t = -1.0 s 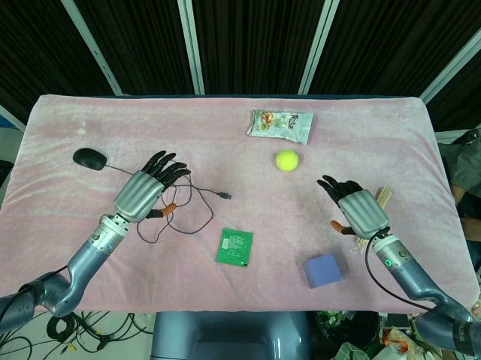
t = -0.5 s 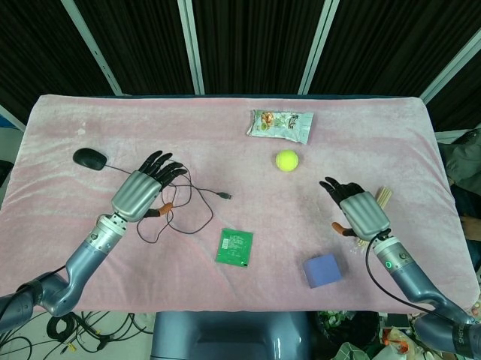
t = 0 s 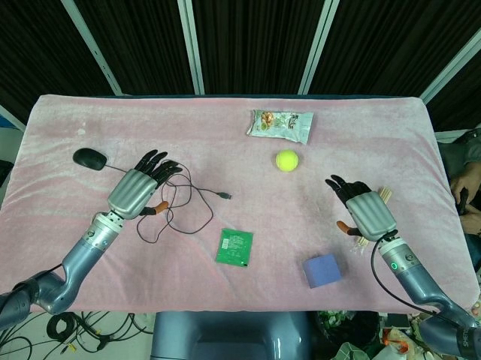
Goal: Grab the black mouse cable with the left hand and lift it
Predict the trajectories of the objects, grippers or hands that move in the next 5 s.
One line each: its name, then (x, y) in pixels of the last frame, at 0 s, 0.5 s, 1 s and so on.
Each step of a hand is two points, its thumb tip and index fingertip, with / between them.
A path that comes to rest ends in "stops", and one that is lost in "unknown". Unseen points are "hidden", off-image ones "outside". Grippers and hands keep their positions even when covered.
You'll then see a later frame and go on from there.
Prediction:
left hand: (167, 203)/(183, 169) (155, 202)/(169, 169) (164, 201)/(179, 174) (212, 203)/(225, 182) (220, 202)/(230, 186) (222, 201)/(229, 187) (220, 200)/(226, 188) (223, 200)/(228, 190) (224, 199)/(228, 192) (221, 197)/(225, 193) (210, 202)/(213, 196)
right hand: (337, 222)/(325, 180) (359, 242)/(356, 198) (391, 259)/(395, 215) (395, 257)/(399, 214) (391, 258)/(395, 215) (389, 259)/(391, 216) (388, 259)/(391, 217) (389, 258)/(392, 215) (389, 258)/(392, 215) (389, 258)/(393, 215) (392, 257)/(395, 214)

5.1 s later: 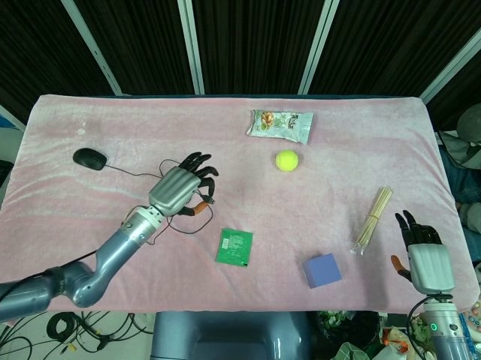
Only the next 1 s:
left hand: (207, 203)/(210, 197) (193, 238)/(198, 231) (217, 272)/(223, 265)

